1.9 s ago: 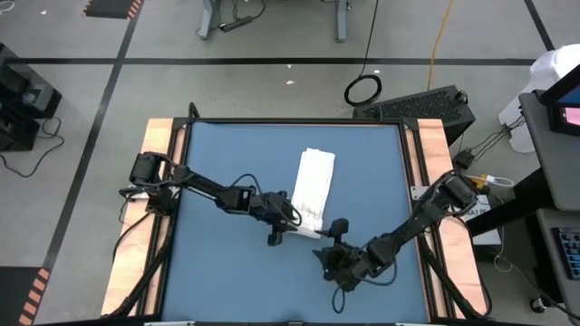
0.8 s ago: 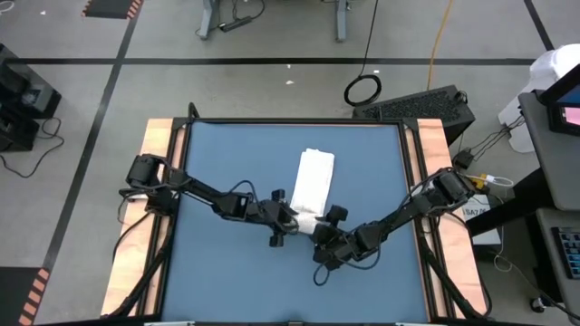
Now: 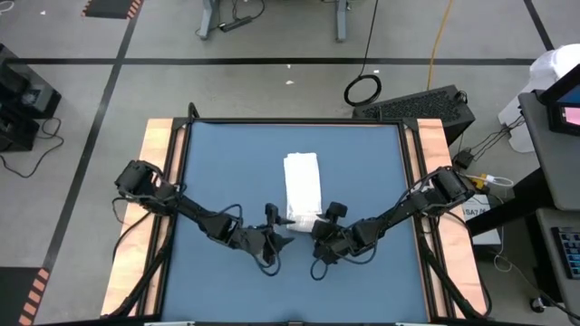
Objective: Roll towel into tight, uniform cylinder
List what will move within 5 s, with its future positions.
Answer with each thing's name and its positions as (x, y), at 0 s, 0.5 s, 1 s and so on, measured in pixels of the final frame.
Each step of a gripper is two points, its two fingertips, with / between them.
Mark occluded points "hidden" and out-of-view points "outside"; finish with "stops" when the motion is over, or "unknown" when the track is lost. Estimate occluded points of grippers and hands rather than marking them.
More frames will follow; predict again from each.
white towel: (303, 192) (303, 192) (306, 196) (310, 197) (315, 199) stops
robot's left gripper: (296, 222)/(295, 237) (296, 220)/(295, 233) (291, 221)/(291, 233) (291, 222)/(291, 235) (292, 223)/(291, 236) (292, 223)/(291, 236) (297, 221)/(296, 234) (302, 226)/(300, 240) (304, 220)/(303, 230) (304, 214)/(302, 232) (303, 210)/(302, 229)
robot's right gripper: (314, 235)/(319, 219) (313, 236)/(318, 219) (314, 240)/(315, 223) (312, 237)/(314, 220) (310, 239)/(311, 222) (308, 244)/(309, 227) (313, 237)/(318, 221) stops

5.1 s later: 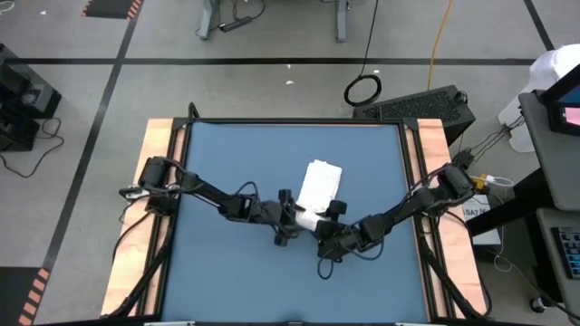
white towel: (318, 196) (321, 198) (324, 200) (318, 206) (305, 212) (304, 212) (303, 214) (302, 215) (304, 215) (308, 217) (309, 218)
robot's left gripper: (303, 211)/(302, 229) (306, 216)/(303, 230) (308, 216)/(306, 230) (296, 212)/(295, 228) (281, 224)/(280, 241) (289, 232)/(290, 252) (294, 233)/(293, 252) (296, 232)/(294, 251) (295, 231)/(293, 247) (295, 238)/(293, 248) (295, 239)/(293, 249)
robot's right gripper: (314, 235)/(318, 218) (313, 241)/(317, 220) (319, 234)/(324, 221) (319, 234)/(323, 225) (309, 245)/(309, 234) (310, 244)/(312, 234) (310, 246)/(310, 236) (309, 248)/(309, 237) (310, 248)/(310, 237) (315, 250)/(316, 230) (312, 255)/(314, 236)

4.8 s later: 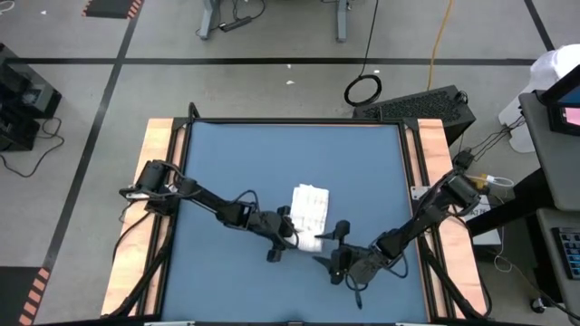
robot's left gripper: (295, 239)/(293, 249) (295, 239)/(293, 249) (298, 228)/(296, 244) (299, 232)/(296, 250) (302, 229)/(300, 247) (302, 228)/(300, 246) stops

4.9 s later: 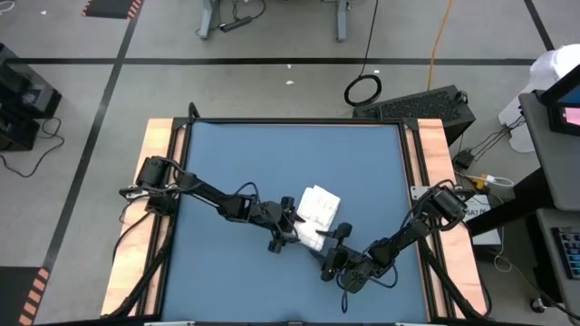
robot's left gripper: (301, 223)/(297, 241) (304, 219)/(300, 237) (302, 214)/(298, 232) (302, 217)/(297, 235) (302, 213)/(296, 234) (301, 216)/(293, 235) (303, 213)/(296, 232) stops
robot's right gripper: (310, 251)/(316, 233) (310, 243)/(318, 226) (311, 242)/(320, 225) (312, 241)/(320, 226) (312, 241)/(320, 227) (313, 241)/(321, 226) (314, 237)/(321, 223) (312, 236)/(319, 224) (314, 239)/(321, 225) (325, 244)/(332, 228) (334, 234)/(342, 220)

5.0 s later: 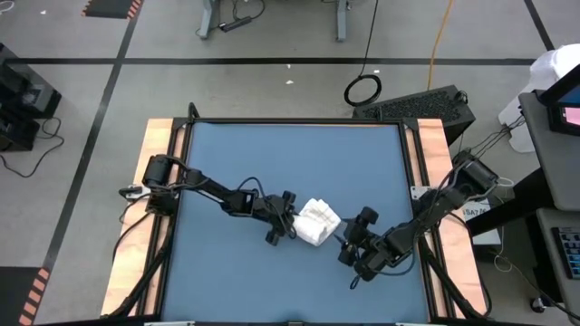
white towel: (316, 222) (306, 195) (291, 176) (295, 197) (298, 198) (301, 202) (302, 210) (303, 211) stops
robot's left gripper: (302, 218)/(298, 228) (292, 190)/(291, 200) (275, 177)/(278, 187) (279, 198)/(281, 208) (284, 204)/(285, 214) (286, 202)/(288, 212) (287, 212)/(287, 222) (289, 211)/(289, 221) (292, 210)/(291, 221) (291, 216)/(290, 227) (290, 220)/(289, 230)
robot's right gripper: (334, 234)/(342, 220) (332, 223)/(339, 213) (317, 222)/(324, 211) (299, 224)/(303, 213) (307, 219)/(311, 211) (306, 232)/(309, 222) (311, 225)/(315, 216) (309, 248)/(311, 237) (305, 233)/(307, 227) (307, 230)/(309, 225) (312, 231)/(314, 226)

